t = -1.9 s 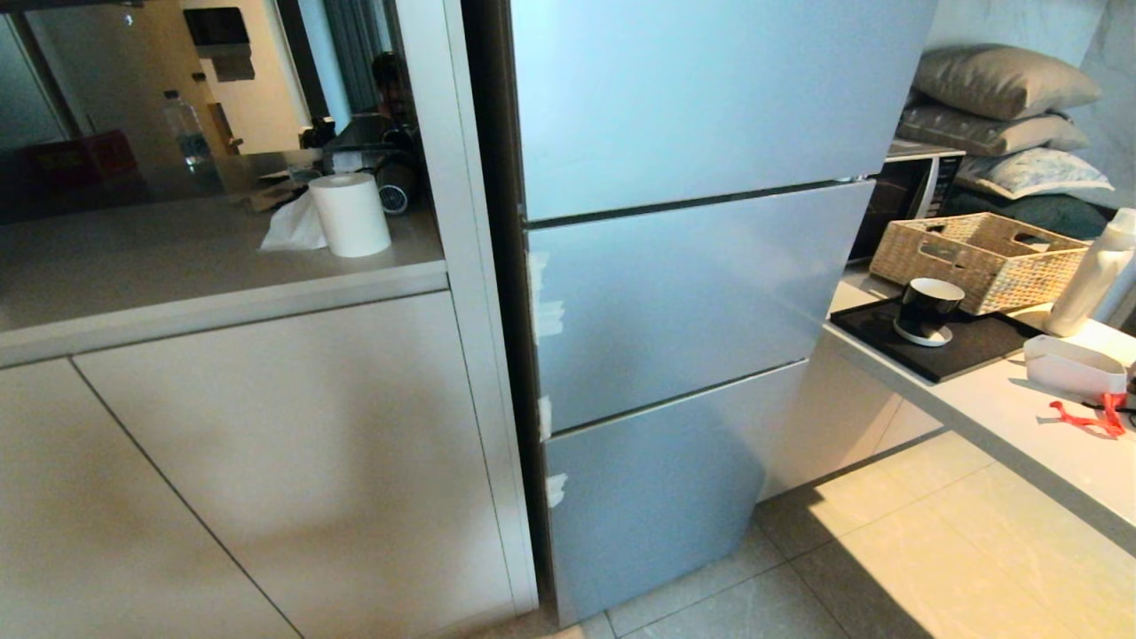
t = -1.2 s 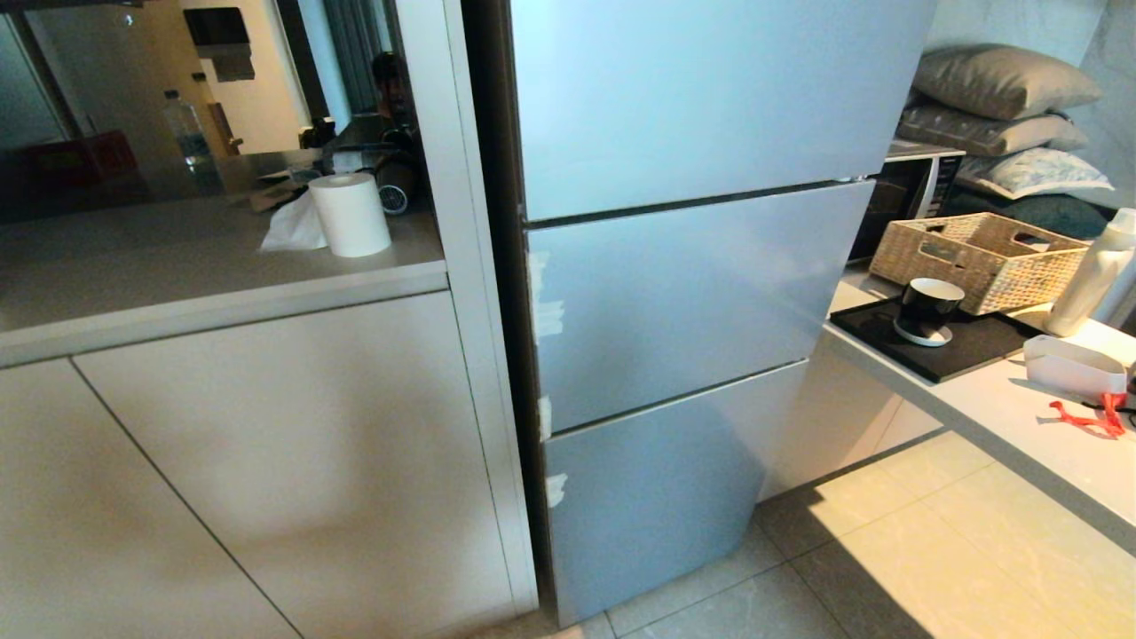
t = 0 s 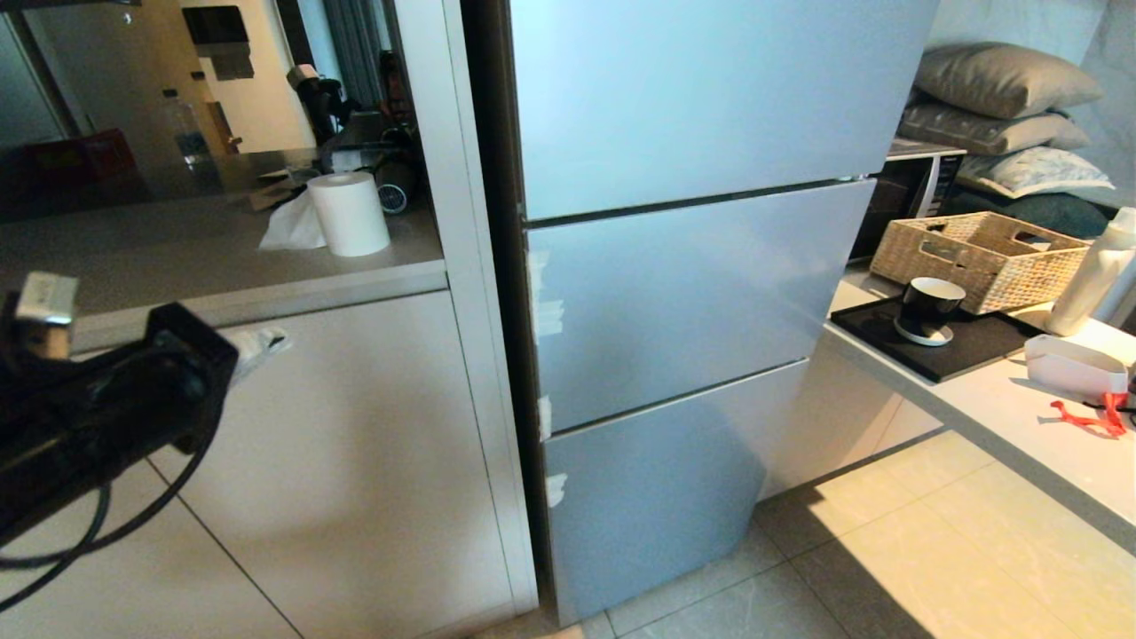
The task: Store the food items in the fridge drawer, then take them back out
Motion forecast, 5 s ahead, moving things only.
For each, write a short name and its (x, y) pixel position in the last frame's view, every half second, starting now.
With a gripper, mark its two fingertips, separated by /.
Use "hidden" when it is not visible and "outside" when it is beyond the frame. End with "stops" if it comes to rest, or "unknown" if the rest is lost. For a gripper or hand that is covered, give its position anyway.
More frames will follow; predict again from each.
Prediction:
silver middle fridge door: (687, 302) (687, 302) (687, 302) (687, 302) (687, 302) (687, 302) (687, 302) (694, 305) (708, 319) (748, 352) (884, 398)
robot's left gripper: (267, 333)/(268, 330) (411, 283)/(412, 280) (480, 284)/(481, 282) (503, 266)/(504, 264) (510, 261)/(511, 259) (528, 265)/(529, 263) (541, 273)/(542, 271) (546, 278)/(547, 276) (571, 299)/(573, 297) (619, 347)/(621, 345) (589, 359)/(591, 357)

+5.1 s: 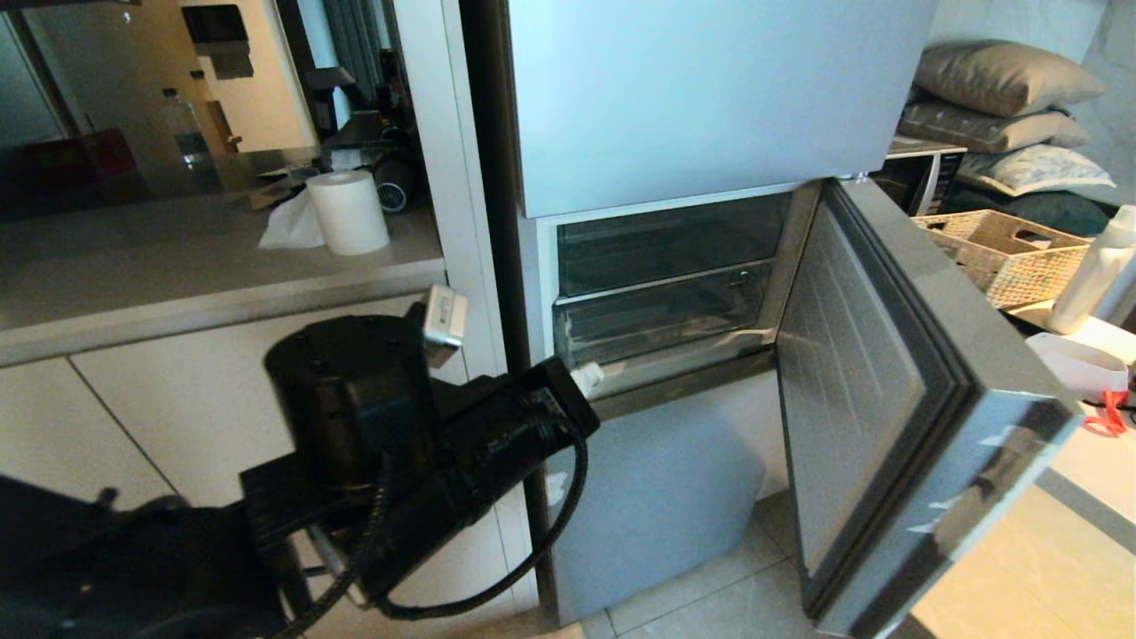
silver middle fridge door: (911, 405) (970, 389) (998, 375) (998, 361) (998, 362) (998, 362) (998, 362) (1009, 362) (1043, 363) (1070, 367) (1088, 373)
clear plastic fridge drawer: (660, 319) (660, 319) (660, 319) (660, 319) (660, 319) (660, 319) (660, 319) (684, 322) (757, 330) (816, 331) (860, 324)
robot's left gripper: (576, 353)/(578, 351) (325, 325)/(329, 325) outside/(5, 538) outside outside outside stops

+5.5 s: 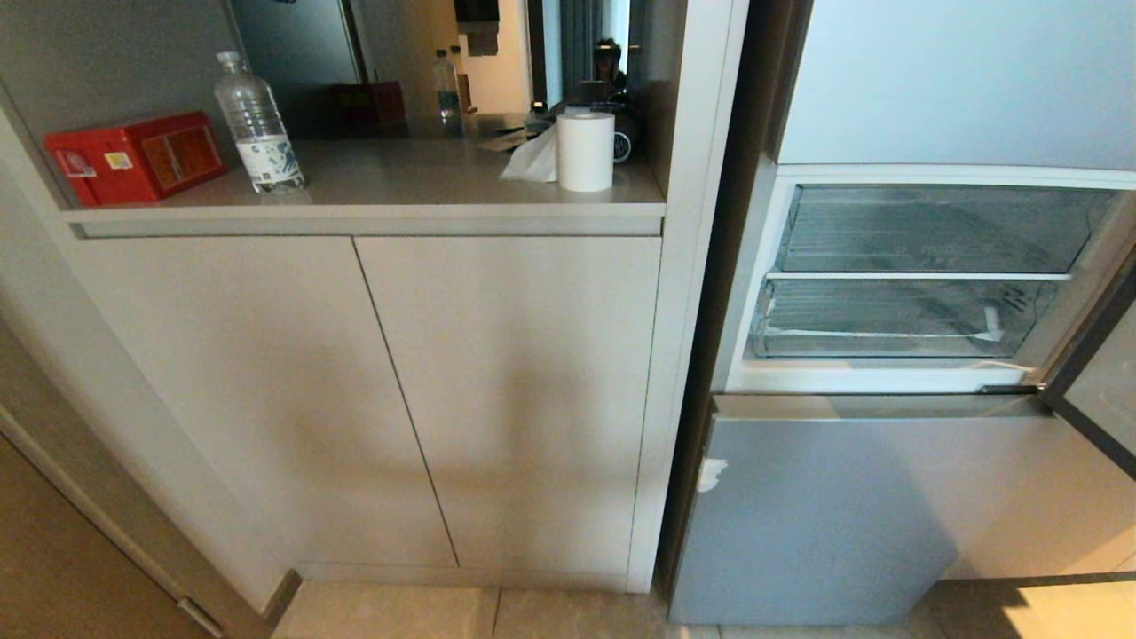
robot's right gripper: outside outside outside (945, 408)/(994, 408) (813, 337)/(869, 340) (775, 319)/(832, 321) (760, 306)/(818, 309) (758, 291)/(818, 294) (747, 290)/(807, 292) (753, 289)/(774, 290) (764, 291)/(766, 291)

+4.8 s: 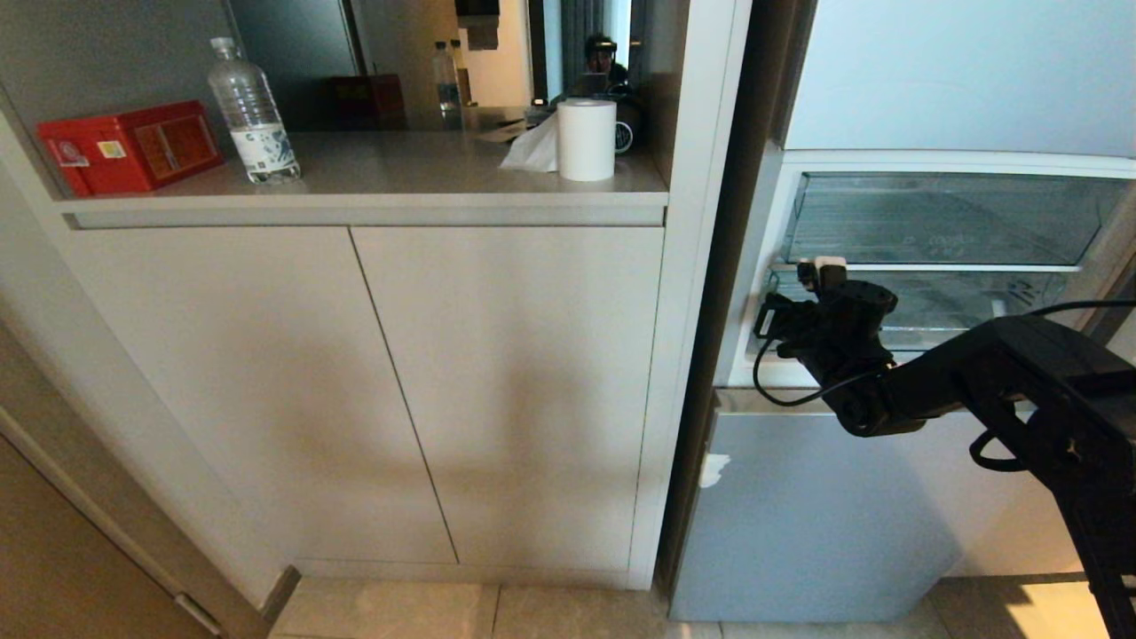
clear plastic fridge drawer: (905, 312) (919, 322) (933, 333) (948, 346) (949, 347) (954, 353) (959, 358) (965, 366) stops
robot's right gripper: (762, 289)/(764, 290) (771, 303)/(773, 303) (794, 345)/(797, 345) (801, 384)/(841, 384) (875, 318)/(935, 321) (894, 297)/(895, 297) (853, 328)/(855, 328) (890, 330)/(892, 331) (946, 259)/(947, 260) outside outside

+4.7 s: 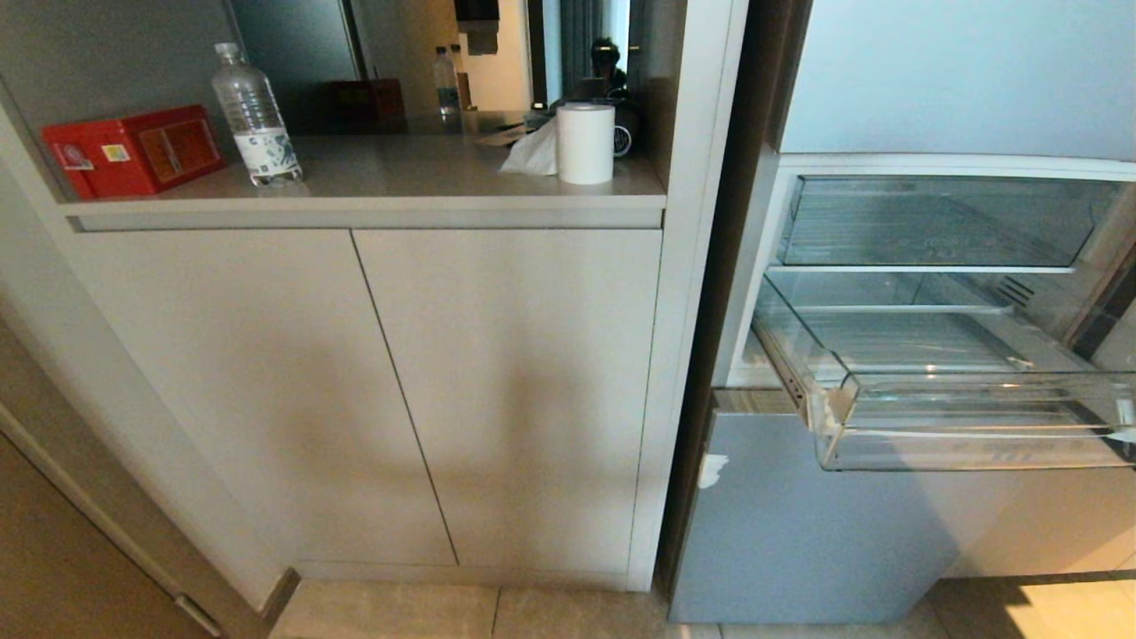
silver middle fridge door: (1104, 371) (1104, 371) (1104, 371) (1104, 371) (1071, 328) (983, 311) (897, 288) stops
clear plastic fridge drawer: (969, 371) (969, 371) (969, 371) (969, 371) (875, 351) (702, 326) (583, 321) stops

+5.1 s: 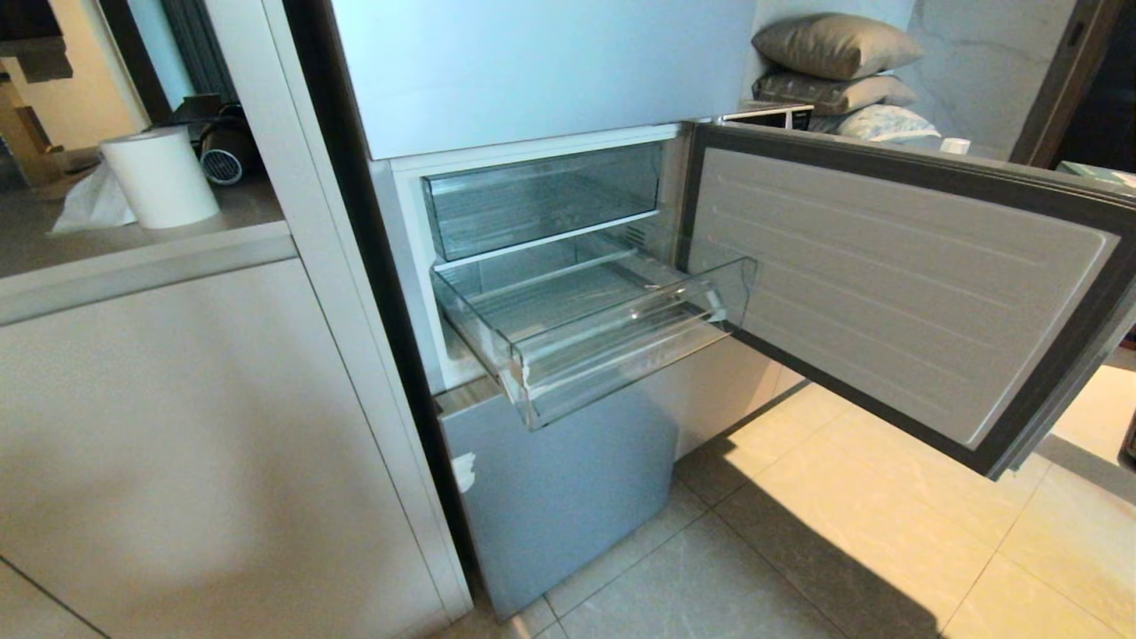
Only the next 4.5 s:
robot's right gripper: outside outside outside outside outside outside outside (1032, 121)/outside outside outside

